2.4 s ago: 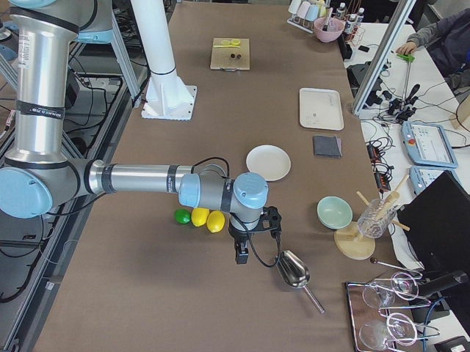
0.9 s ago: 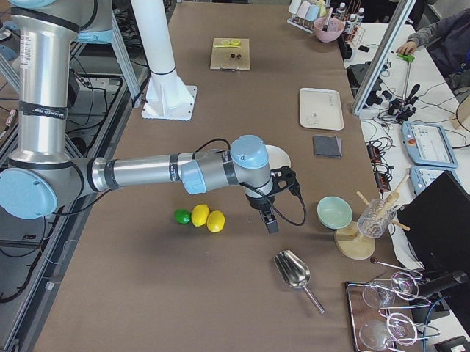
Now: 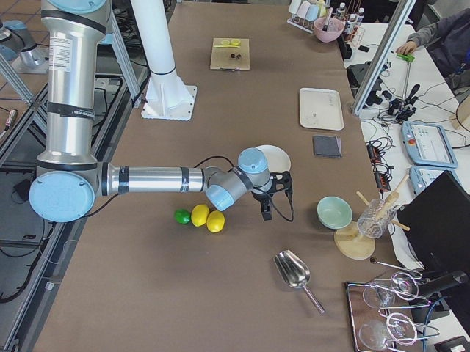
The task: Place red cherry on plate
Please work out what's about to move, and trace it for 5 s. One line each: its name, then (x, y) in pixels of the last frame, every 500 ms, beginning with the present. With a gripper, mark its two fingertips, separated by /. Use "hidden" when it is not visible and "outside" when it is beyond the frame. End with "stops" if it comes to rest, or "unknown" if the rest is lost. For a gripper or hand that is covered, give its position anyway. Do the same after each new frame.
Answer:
round white plate: (268, 163) (268, 163) (267, 153) (267, 138) (264, 124) (257, 113) (250, 103) (247, 98) stops
robot's left gripper: outside outside outside outside outside outside outside outside (266, 4)/(264, 7) (255, 29)/(253, 33) (244, 45)/(240, 51)
robot's right gripper: (267, 197)/(270, 218) (261, 176)/(260, 194) (260, 166)/(258, 180) (261, 157)/(261, 160) (259, 130)/(259, 131) (246, 106)/(246, 107) (243, 101)/(243, 104) (259, 96)/(256, 110) (279, 109)/(280, 125) (283, 143)/(288, 162) (279, 161)/(285, 181)

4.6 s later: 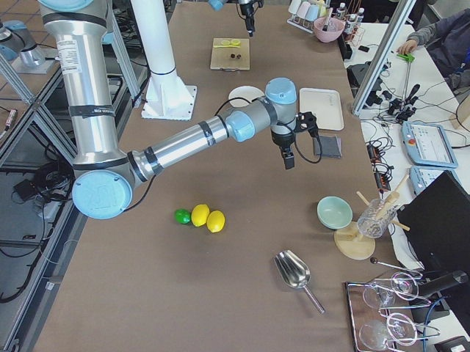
pair of dark red cherries: (236, 56) (236, 56) (236, 56) (237, 58) (243, 66) (248, 74) (251, 82) (250, 90) (249, 98) stops
robot's left gripper: (253, 33)/(251, 37) (242, 47)/(238, 53) (235, 54)/(232, 58) (233, 55)/(232, 56) (235, 57)/(234, 57) (243, 69)/(243, 69) (247, 81)/(247, 83) (252, 70)/(252, 74) (267, 38)/(265, 44) (269, 5)/(264, 12) outside/(256, 1)
robot's right gripper: (282, 148)/(288, 168) (279, 163)/(285, 183) (278, 164)/(284, 185) (277, 167)/(283, 188) (268, 187)/(271, 210) (257, 201)/(261, 225) (256, 203)/(259, 226) (254, 205)/(257, 229) (253, 206)/(256, 230) stops

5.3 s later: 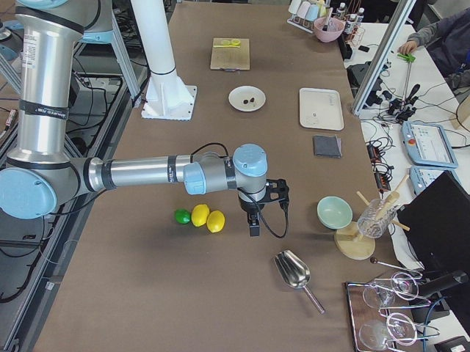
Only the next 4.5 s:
robot's right gripper: (252, 208)/(254, 232) (250, 214)/(252, 238) (247, 217)/(248, 241) (246, 219)/(246, 243) (243, 220)/(243, 245) stops

